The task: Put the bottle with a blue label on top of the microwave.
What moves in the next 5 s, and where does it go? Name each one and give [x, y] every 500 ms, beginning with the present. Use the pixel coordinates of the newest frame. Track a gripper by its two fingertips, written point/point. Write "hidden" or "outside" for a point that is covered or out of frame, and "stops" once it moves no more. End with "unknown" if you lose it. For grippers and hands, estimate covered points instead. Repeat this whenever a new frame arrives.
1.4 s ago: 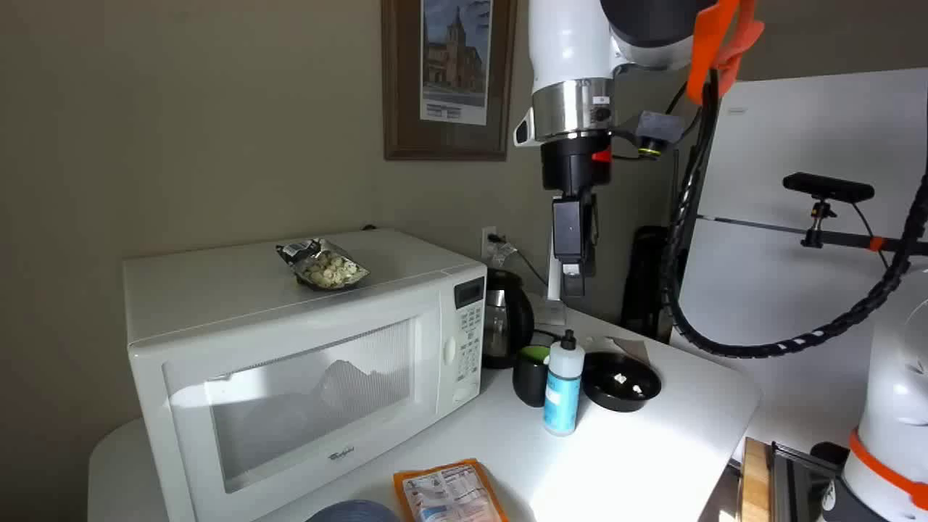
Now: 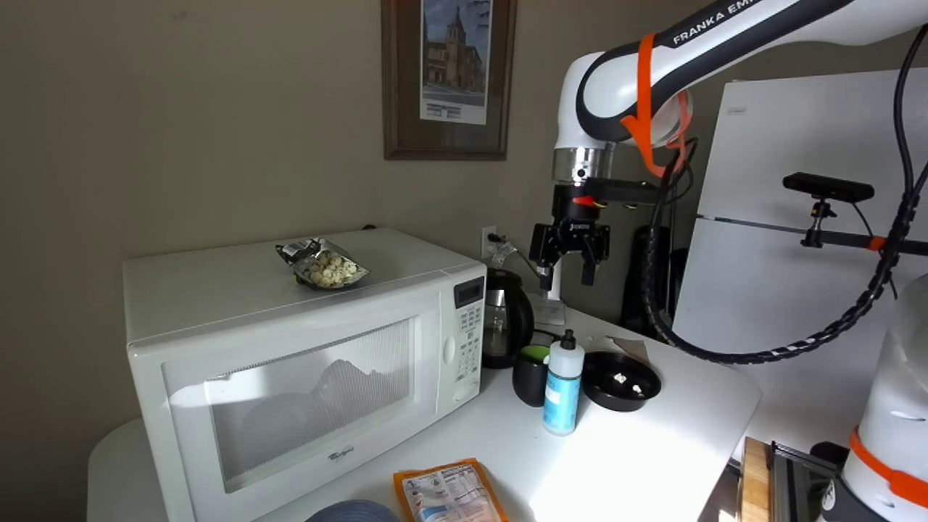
bottle with blue label: [563, 386] [563, 386] [563, 386] [563, 386] [563, 386] [567, 335] [573, 307] [541, 211] [505, 155] [472, 146] [446, 160]
gripper: [586, 285]/[548, 290] [581, 305]/[540, 311] [583, 333]/[543, 338] [580, 345]/[551, 348] [575, 346]/[562, 348] [579, 299]/[567, 302] [594, 257]/[584, 259] [567, 172]/[558, 172] [530, 87]/[519, 84] [493, 99]/[481, 97] [460, 120]/[448, 118]

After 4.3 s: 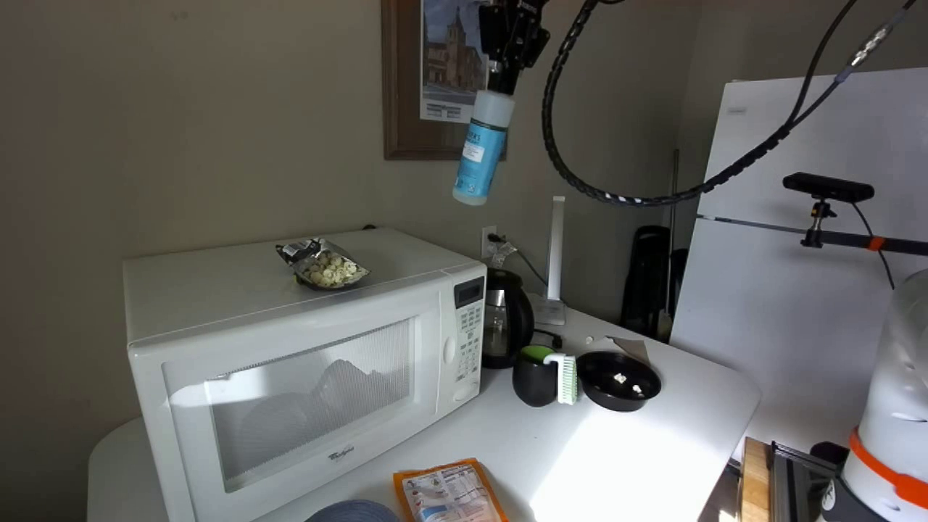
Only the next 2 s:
bottle with blue label: [483, 142] [449, 154] [444, 171] [441, 189] [438, 206]
gripper: [508, 94]/[496, 91] [468, 109]/[455, 106] [453, 143]/[441, 142] [453, 164]/[440, 163] [458, 159]/[433, 157]

